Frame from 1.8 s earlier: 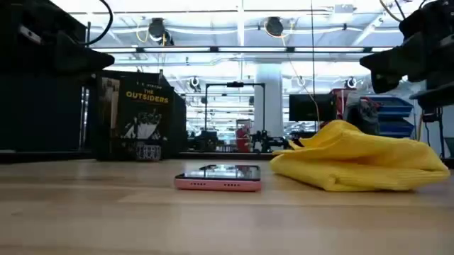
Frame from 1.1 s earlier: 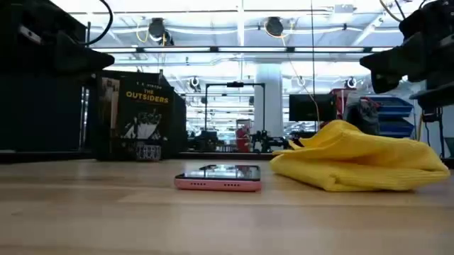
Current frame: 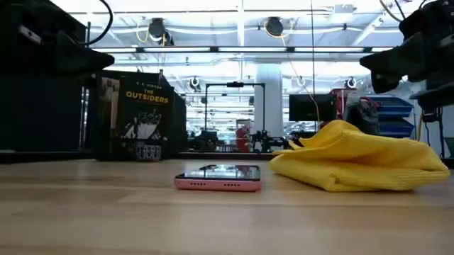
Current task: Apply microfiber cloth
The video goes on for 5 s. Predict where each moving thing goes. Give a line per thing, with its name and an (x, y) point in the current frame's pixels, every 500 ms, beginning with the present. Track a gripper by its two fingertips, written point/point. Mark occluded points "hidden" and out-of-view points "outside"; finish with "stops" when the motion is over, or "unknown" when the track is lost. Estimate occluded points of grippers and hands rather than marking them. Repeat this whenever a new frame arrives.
yellow microfiber cloth: (357, 160) (357, 160) (357, 160) (357, 160) (357, 160) (357, 160) (357, 160) (357, 160) (357, 160) (362, 164) (365, 165)
left gripper: (113, 60)/(111, 58) (113, 60)/(111, 58) (113, 60)/(111, 58) (119, 66)/(116, 63) (125, 73)/(121, 70) (126, 78)/(122, 75) (127, 84)/(124, 80) (126, 85)/(123, 81) (125, 85)/(121, 81) (119, 100)/(116, 96) (112, 120)/(109, 115)
right gripper: (360, 62)/(363, 59) (360, 62)/(363, 59) (360, 62)/(363, 59) (360, 62)/(363, 59) (345, 55)/(347, 53) (307, 40)/(306, 36) (269, 24)/(266, 20) (258, 84)/(249, 73) (256, 149)/(228, 126) (267, 179)/(230, 157) (256, 179)/(219, 157)

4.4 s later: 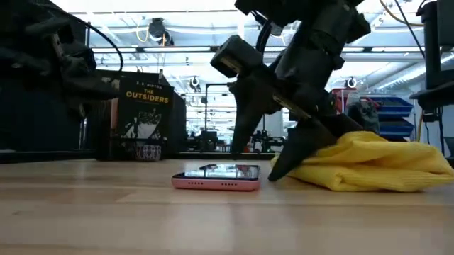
pink smartphone: (217, 177) (211, 176) (211, 176) (216, 176) (226, 175) (235, 167) (228, 147) (226, 118) hidden hidden hidden
yellow microfiber cloth: (362, 164) (365, 165) (365, 164) (365, 165) (365, 165) (361, 165) (348, 164) stops
left gripper: (121, 95)/(118, 91) (111, 122)/(108, 117) (118, 115)/(114, 109) (151, 150)/(153, 144) (184, 179)/(190, 174) (191, 181)/(197, 176) (192, 171)/(199, 166) (190, 135)/(199, 127) outside outside outside
right gripper: (270, 179)/(233, 157) (256, 179)/(219, 157) (255, 179)/(219, 159) (257, 178)/(218, 159) (260, 176)/(217, 159) (257, 164)/(211, 160) (240, 152)/(204, 154) (236, 130)/(213, 130) outside outside outside

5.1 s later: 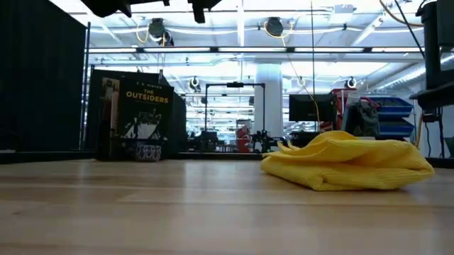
glass cleaner spray bottle: hidden hidden hidden hidden hidden hidden hidden (453, 92) (439, 95) (430, 98) (430, 98)

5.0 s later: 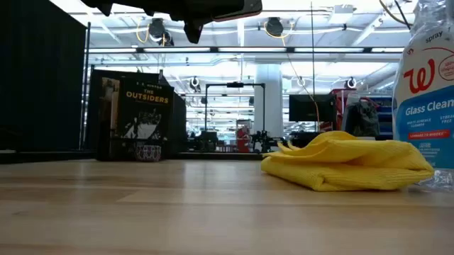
pink smartphone: (229, 2) (229, 2) (228, 3) (228, 4) (228, 4) (228, 4) (246, 7) (267, 9) (291, 14) (316, 20) (340, 25)
left gripper: (243, 6)/(239, 1) (243, 6)/(239, 1) (243, 9)/(238, 4) (243, 11)/(238, 7) (243, 13)/(238, 8) (244, 12)/(238, 7) (263, 17)/(257, 13) (286, 24)/(279, 20) (309, 29)/(302, 27) (332, 35)/(325, 33) (355, 40)/(348, 40)

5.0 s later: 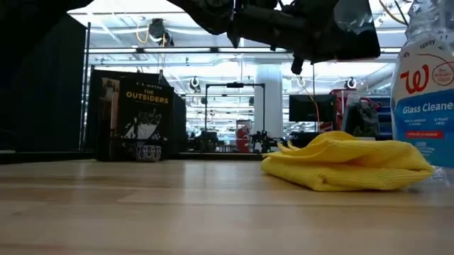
pink smartphone: (340, 25) (339, 28) (338, 30) (336, 28) (336, 26) (336, 26) (312, 18) (272, 5) (240, 13) (208, 84) (190, 133)
glass cleaner spray bottle: (428, 96) (433, 97) (438, 98) (431, 99) (444, 98) (441, 98) stops
left gripper: (355, 40)/(348, 40) (351, 43)/(345, 42) (348, 45)/(342, 44) (343, 43)/(338, 42) (342, 40)/(337, 40) (342, 40)/(337, 40) (317, 33)/(312, 33) (275, 21)/(270, 21) (247, 31)/(239, 32) (207, 103)/(201, 102) (187, 150)/(181, 149)

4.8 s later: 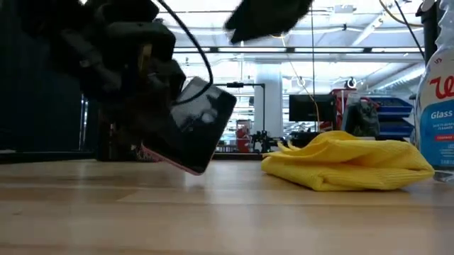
pink smartphone: (189, 126) (192, 145) (210, 162) (209, 170) (203, 173) (201, 170) (211, 171) (214, 171) (214, 171) stops
yellow microfiber cloth: (348, 163) (348, 163) (348, 163) (348, 163) (348, 163) (348, 163) (348, 163) (348, 163) (337, 166) (321, 163) (305, 162)
left gripper: (183, 147)/(178, 144) (194, 155)/(187, 157) (194, 150)/(184, 170) (176, 164)/(175, 166) (169, 171)/(178, 164) (169, 174)/(183, 162) (170, 175)/(179, 167) (166, 169)/(172, 165) (165, 167)/(170, 163) (196, 123)/(203, 116) (199, 159)/(206, 154)
right gripper: (233, 43)/(225, 28) (229, 134)/(225, 129) (232, 157)/(228, 152) (246, 172)/(243, 152) (245, 177)/(244, 150) (238, 175)/(238, 148) (241, 130)/(238, 121) (332, 113)/(309, 122) (348, 174)/(321, 151) (323, 166)/(319, 157) (306, 165)/(303, 157)

